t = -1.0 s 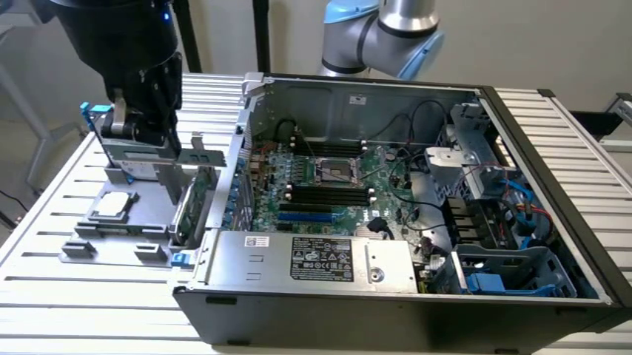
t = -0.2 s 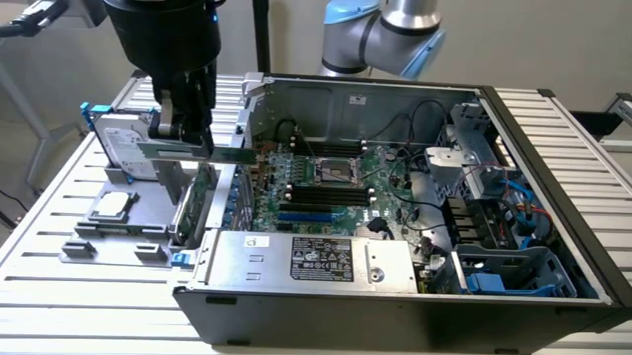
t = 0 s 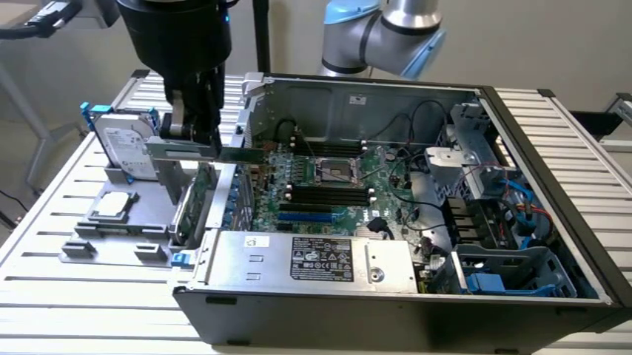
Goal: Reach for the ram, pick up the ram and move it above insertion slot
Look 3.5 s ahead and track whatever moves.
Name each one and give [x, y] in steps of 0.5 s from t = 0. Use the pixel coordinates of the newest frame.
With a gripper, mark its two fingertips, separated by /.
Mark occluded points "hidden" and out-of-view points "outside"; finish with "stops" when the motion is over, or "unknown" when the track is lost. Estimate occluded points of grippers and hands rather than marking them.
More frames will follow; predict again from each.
green RAM stick: [205, 153] [225, 153] [244, 152] [263, 149] [279, 146] [297, 142] [310, 138] [319, 134]
gripper: [214, 151]/[213, 153] [233, 151]/[233, 153] [253, 151]/[253, 152] [271, 148]/[271, 149] [288, 144]/[288, 146] [304, 141]/[304, 143] [319, 138]/[319, 140] [326, 133]/[326, 135]

